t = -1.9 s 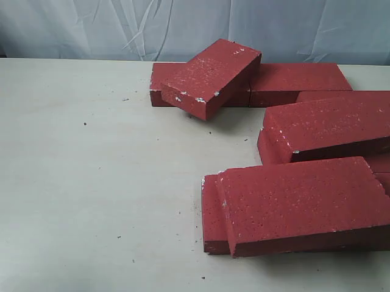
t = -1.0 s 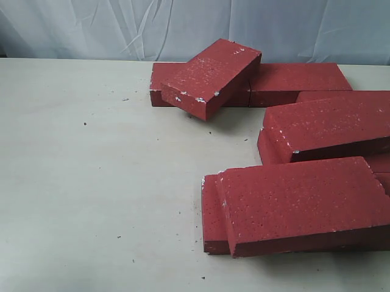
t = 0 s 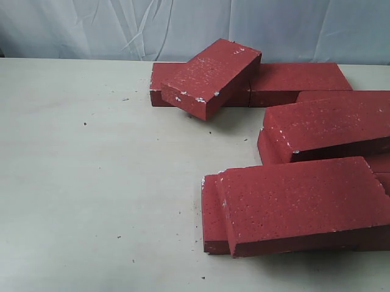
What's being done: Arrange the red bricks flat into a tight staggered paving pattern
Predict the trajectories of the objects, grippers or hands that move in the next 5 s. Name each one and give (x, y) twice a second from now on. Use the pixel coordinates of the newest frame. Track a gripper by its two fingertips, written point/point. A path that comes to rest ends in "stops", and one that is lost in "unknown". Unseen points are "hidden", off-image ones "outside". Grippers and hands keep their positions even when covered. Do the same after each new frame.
red brick: (337, 128) (337, 128) (337, 128) (337, 128) (337, 128) (337, 128) (337, 128) (337, 128) (339, 125) (320, 101) (265, 85)
robot's left gripper: outside outside outside (65, 57)/(65, 58) (169, 85)/(170, 85) (223, 106)/(224, 106) (252, 131)/(252, 131) (268, 141)/(268, 141) (277, 137)/(277, 137) (269, 104)/(269, 105) (200, 91)/(201, 91)
robot's right gripper: outside outside outside outside outside outside outside outside (384, 112)/(384, 112) (381, 83)/(381, 83) (319, 66)/(319, 66)

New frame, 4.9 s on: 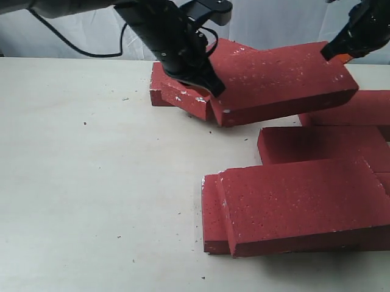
red brick: (280, 84) (202, 91) (152, 111) (109, 129) (104, 136) (105, 138) (106, 140) (108, 141) (125, 132) (141, 124) (147, 123)
red brick: (211, 78) (211, 78) (203, 72) (197, 68) (195, 72) stops
robot's left gripper: (215, 92)/(215, 92) (137, 101)/(137, 101) (63, 118)/(63, 118) (58, 131)/(58, 131) (42, 136)/(42, 136) (39, 141)/(39, 141) (14, 138)/(14, 138) (50, 145)/(50, 145) (62, 141)/(62, 141) (86, 128)/(86, 128) (91, 125)/(91, 125)
robot's right gripper: (332, 66)/(332, 66) (262, 69)/(262, 69) (190, 90)/(190, 90) (176, 127)/(176, 127) (169, 120)/(169, 120) (149, 120)/(149, 120) (114, 180)/(114, 180) (127, 168)/(127, 168) (126, 155)/(126, 155) (134, 148)/(134, 148) (151, 146)/(151, 146)

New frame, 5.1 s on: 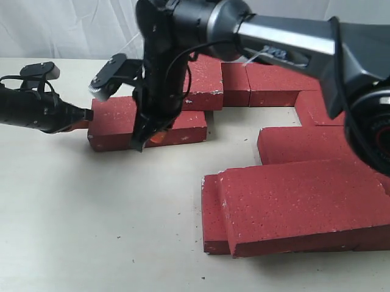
red brick: (147, 123) (151, 121) (162, 120) (174, 119) (188, 119) (200, 119) (208, 119) (211, 118) (211, 118) (214, 118) (221, 118)
robot's left gripper: (92, 124)/(92, 124) (95, 120)/(95, 120) (104, 118)/(105, 118) (118, 112)/(119, 112) (135, 114)/(136, 114) (145, 120)/(145, 121) (154, 115)/(154, 115) (133, 104)/(134, 104) (152, 114)/(152, 114) (159, 116)/(159, 116) (164, 116)/(164, 116)
robot's right gripper: (155, 140)/(155, 140) (213, 123)/(213, 123) (260, 116)/(260, 116) (265, 111)/(265, 111) (265, 111)/(265, 111) (265, 110)/(265, 110) (264, 115)/(264, 115) (263, 113)/(263, 113) (262, 113)/(262, 113) stops

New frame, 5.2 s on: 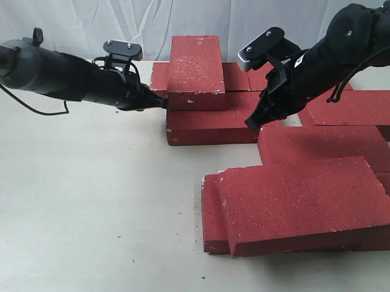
red brick: (224, 119) (224, 119) (224, 119) (227, 119) (232, 118) (233, 118) (233, 118) (233, 118) (239, 117) (246, 117) (252, 116)
robot's left gripper: (154, 103)/(158, 104) (152, 80)/(153, 80) (151, 123)/(151, 123) (166, 125)/(166, 125) (172, 127)/(172, 127) (100, 115)/(100, 115) (82, 120)/(82, 120) (82, 115)/(82, 115) stops
robot's right gripper: (259, 115)/(259, 115) (258, 115)/(258, 115) (258, 115)/(258, 115) (258, 115)/(258, 115) (257, 115)/(257, 115) (153, 123)/(153, 123) (146, 130)/(146, 130) (163, 136)/(163, 136) (181, 129)/(181, 129) (190, 128)/(190, 128) (181, 130)/(181, 130)

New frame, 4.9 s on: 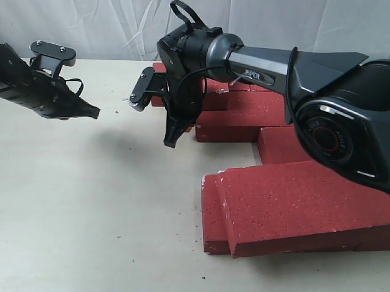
red brick: (199, 73) (199, 73) (199, 73) (199, 73) (199, 73) (197, 72) (186, 67) (176, 62) (156, 73) (121, 106) (105, 146)
robot's left gripper: (81, 113)/(82, 113) (81, 113)/(82, 113) (82, 114)/(82, 115) (111, 114)/(111, 114) (117, 79)/(117, 79) (140, 59)/(140, 59) (170, 69)/(171, 69) (165, 47)/(165, 47) (133, 54)/(133, 54) (89, 97)/(89, 97) (69, 148)/(69, 148)
robot's right gripper: (184, 129)/(184, 129) (158, 125)/(158, 125) (182, 101)/(182, 101) (276, 78)/(276, 78) (266, 53)/(266, 53) (243, 51)/(243, 51) (228, 66)/(228, 66) (221, 38)/(221, 38) (195, 48)/(195, 48) (152, 82)/(152, 82) (137, 118)/(137, 118)

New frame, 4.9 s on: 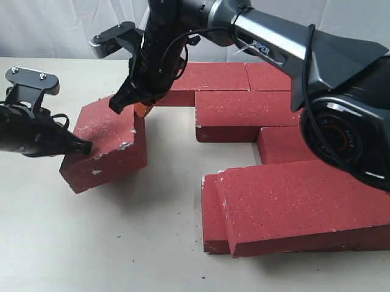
red brick: (105, 144) (107, 155) (108, 159) (108, 159) (108, 157) (114, 152) (115, 151) (117, 150) (120, 151) (126, 153) (131, 156)
robot's left gripper: (72, 141)/(73, 141) (48, 125)/(48, 126) (40, 78)/(40, 78) (79, 81)/(80, 81) (106, 92)/(107, 92) (99, 99)/(99, 99) (79, 123)/(79, 123) (66, 136)/(66, 136) (52, 140)/(52, 140) (71, 144)/(72, 144) (76, 150)/(76, 150)
robot's right gripper: (138, 112)/(138, 112) (154, 113)/(154, 113) (127, 148)/(127, 148) (118, 220)/(118, 220) (113, 210)/(113, 210) (143, 191)/(143, 191) (185, 147)/(185, 147) (186, 141)/(186, 141) (200, 138)/(200, 138) (193, 142)/(193, 142) (199, 153)/(199, 153)

